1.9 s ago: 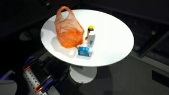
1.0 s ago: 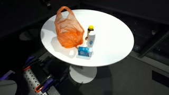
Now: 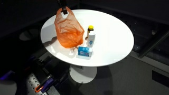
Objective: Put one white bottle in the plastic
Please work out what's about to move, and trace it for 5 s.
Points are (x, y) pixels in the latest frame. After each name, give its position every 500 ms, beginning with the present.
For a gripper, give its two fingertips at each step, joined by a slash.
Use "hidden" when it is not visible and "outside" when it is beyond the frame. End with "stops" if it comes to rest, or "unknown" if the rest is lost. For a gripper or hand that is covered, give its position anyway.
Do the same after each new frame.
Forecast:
white bottle with blue shield label: (91, 41) (91, 41) (91, 41) (91, 41) (91, 41) (91, 41) (91, 41) (91, 40) (92, 38) (93, 33) (91, 22)
gripper: (65, 14)/(61, 9) (76, 19)/(73, 12) (82, 26)/(80, 19) (82, 27)/(79, 19) (83, 28)/(81, 21) (89, 33)/(86, 25) (92, 37)/(89, 30) (93, 38)/(90, 31) (92, 36)/(90, 34) (95, 30)/(93, 28) (92, 19)/(91, 16)

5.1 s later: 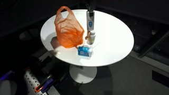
white bottle with blue shield label: (91, 21) (81, 13) (72, 13) (71, 19) (70, 25) (70, 28) (71, 28) stops
orange plastic bag: (69, 30) (69, 30) (69, 30) (69, 30) (70, 30) (71, 29) (73, 28) stops
gripper: (91, 17)/(90, 15) (82, 8)/(80, 6) (72, 8)/(71, 7) (68, 14)/(67, 13) (69, 22)/(68, 20) (70, 24)/(70, 22) (72, 24)/(71, 22) (72, 25)/(71, 21) (71, 23)/(70, 18) (74, 23)/(73, 19) (74, 18)/(72, 14)

